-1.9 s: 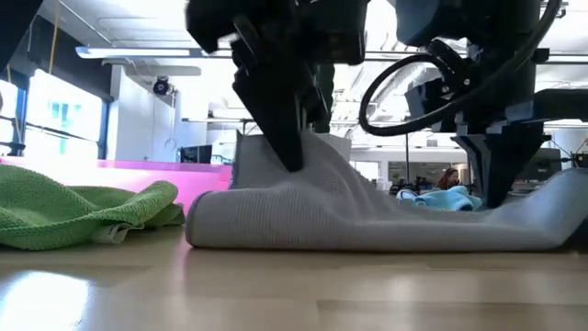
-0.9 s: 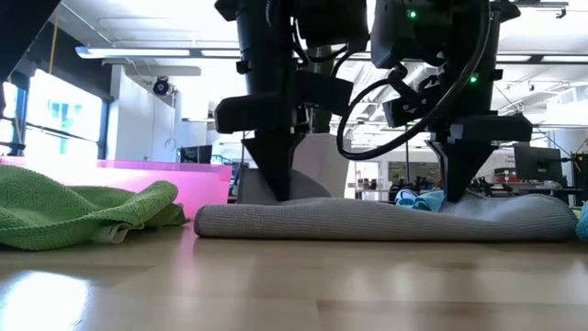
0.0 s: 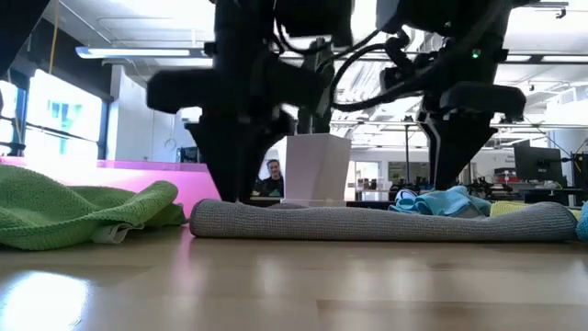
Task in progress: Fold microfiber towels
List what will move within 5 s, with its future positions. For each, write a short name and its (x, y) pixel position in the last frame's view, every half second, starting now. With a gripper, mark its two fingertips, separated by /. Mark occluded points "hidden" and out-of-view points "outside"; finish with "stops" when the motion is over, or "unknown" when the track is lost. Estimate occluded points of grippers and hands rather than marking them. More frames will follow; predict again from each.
gray microfiber towel: (381, 221) (380, 222) (371, 223) (372, 223) (372, 223) (368, 225) (367, 227) (370, 226) (363, 226) (383, 221) (409, 207)
robot's left gripper: (243, 200)/(229, 203) (240, 221)/(230, 226) (223, 228)/(212, 235) (258, 182)/(249, 187) (263, 221)/(255, 227) (238, 235)/(230, 238) (248, 237)/(241, 240) (261, 236)/(255, 238) (263, 213)/(257, 217) (226, 191)/(212, 197) (204, 188)/(190, 195)
robot's right gripper: (440, 191)/(435, 188) (437, 208)/(434, 203) (409, 202)/(407, 195) (466, 165)/(462, 162) (478, 191)/(481, 200) (488, 214)/(500, 225) (475, 229)/(485, 238) (476, 233)/(481, 237) (450, 223)/(450, 224) (465, 217)/(466, 217) (458, 149)/(458, 149)

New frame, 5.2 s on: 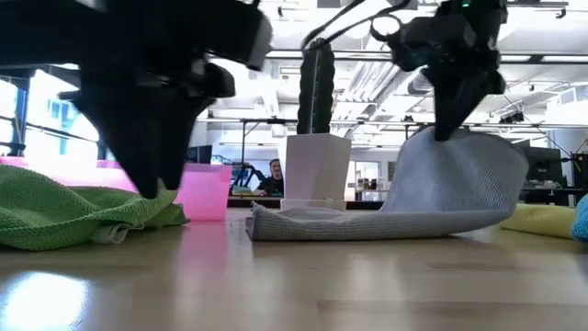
gray microfiber towel: (415, 200) (369, 203) (322, 191) (304, 200) (287, 210) stops
robot's left gripper: (164, 185)/(143, 193) (129, 166)/(104, 177) (96, 146)/(68, 159) (78, 134)/(48, 147) (77, 134)/(47, 147) (80, 135)/(51, 148) (92, 138)/(66, 151) (123, 149)/(102, 162) (174, 138)/(162, 147) (203, 108)/(197, 103) (255, 144)/(263, 136)
robot's right gripper: (440, 142)/(440, 142) (357, 159)/(357, 159) (308, 131)/(308, 131) (263, 151)/(263, 151) (249, 150)/(262, 156) (325, 198)/(332, 196) (273, 166)/(279, 171) (347, 143)/(345, 142) (315, 172)/(310, 170) (309, 236)/(302, 230) (352, 257)/(355, 253)

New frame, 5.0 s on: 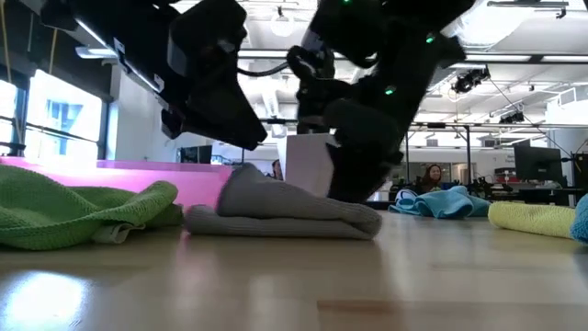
gray microfiber towel: (282, 210) (309, 210) (336, 210) (352, 210) (352, 210) (364, 210) (385, 211) (406, 212) (414, 212) stops
robot's left gripper: (255, 144)/(263, 136) (257, 159)/(275, 143) (276, 185)/(300, 165) (284, 148)/(304, 123) (328, 108)/(350, 72) (329, 128)/(354, 93) (332, 126)/(356, 93) (339, 159)/(367, 146) (326, 172)/(354, 163) (334, 150)/(354, 138) (306, 162)/(319, 153)
robot's right gripper: (352, 257)/(355, 253) (392, 220)/(395, 216) (382, 212)/(383, 208) (416, 180)/(416, 176) (399, 170)/(401, 171) (397, 205)/(401, 210) (457, 228)/(457, 232) (474, 215)/(473, 221) (472, 214)/(473, 221) (469, 215)/(464, 218) (470, 215)/(464, 217)

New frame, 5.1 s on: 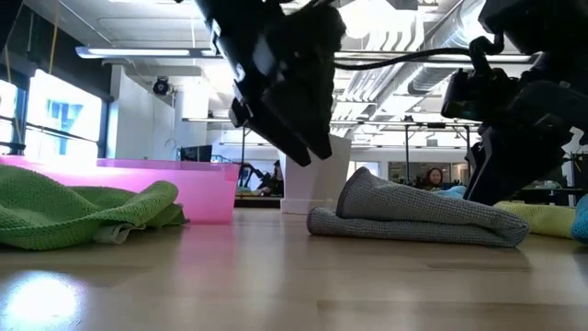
gray microfiber towel: (414, 212) (414, 212) (414, 212) (423, 214) (442, 215) (452, 209) (353, 177) (254, 145) (180, 138) (143, 167) (123, 188)
robot's left gripper: (305, 161)/(324, 155) (299, 173)/(322, 167) (317, 183)/(349, 170) (336, 222)/(372, 207) (366, 224)/(397, 211) (385, 213)/(387, 212) (304, 146)/(304, 146) (216, 85)/(216, 85) (183, 112)/(183, 112) (139, 156)/(139, 157) (128, 143)/(134, 145)

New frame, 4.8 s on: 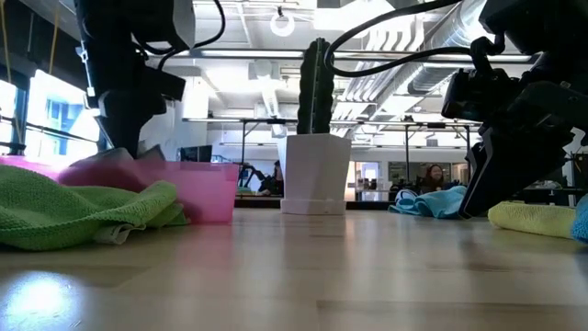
gray microfiber towel: (121, 184) (125, 194) stops
green microfiber towel: (69, 210) (69, 210) (69, 210) (69, 210) (71, 212) (75, 213) (138, 197) (200, 181) (257, 167) (292, 161) (326, 154)
robot's left gripper: (125, 162)/(126, 163) (141, 120)/(146, 116) (160, 72)/(150, 48) (104, 160)/(67, 153) (104, 234)/(60, 243) (114, 239)/(112, 239) (160, 138)/(160, 138) outside outside outside outside
robot's right gripper: (470, 215)/(464, 218) (470, 215)/(464, 218) (469, 215)/(463, 217) (464, 210)/(459, 214) (441, 183)/(441, 194) (404, 133)/(401, 147) (384, 83)/(378, 99) (374, 52)/(367, 70) (372, 87)/(363, 102) (377, 116)/(367, 134) (407, 127)/(392, 148)

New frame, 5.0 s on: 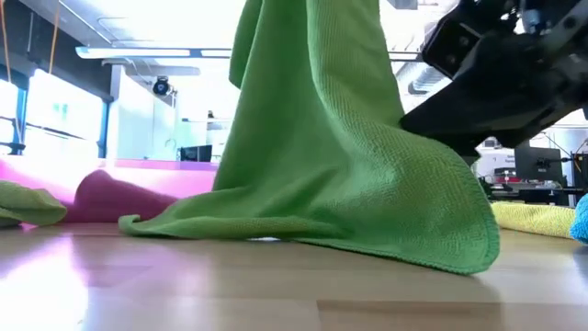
green microfiber towel: (326, 154) (316, 147) (314, 145) (301, 154) (273, 182) (262, 207) (268, 209) (273, 211) (273, 212) (260, 204) (260, 163)
robot's left gripper: outside outside outside outside (210, 17)/(210, 9) (177, 98)/(169, 90) (207, 169)/(192, 170) (173, 214)/(152, 213) (129, 219)/(104, 216) (137, 202)/(137, 201) (152, 94)/(152, 94)
robot's right gripper: (407, 127)/(392, 148) (422, 133)/(412, 159) (422, 179)/(419, 197) (417, 188)/(417, 188) (444, 181)/(444, 181) (469, 178)/(469, 178) (513, 231)/(513, 231) (513, 248)/(513, 248) (504, 250)/(504, 250) (463, 217)/(463, 217) (451, 139)/(451, 139)

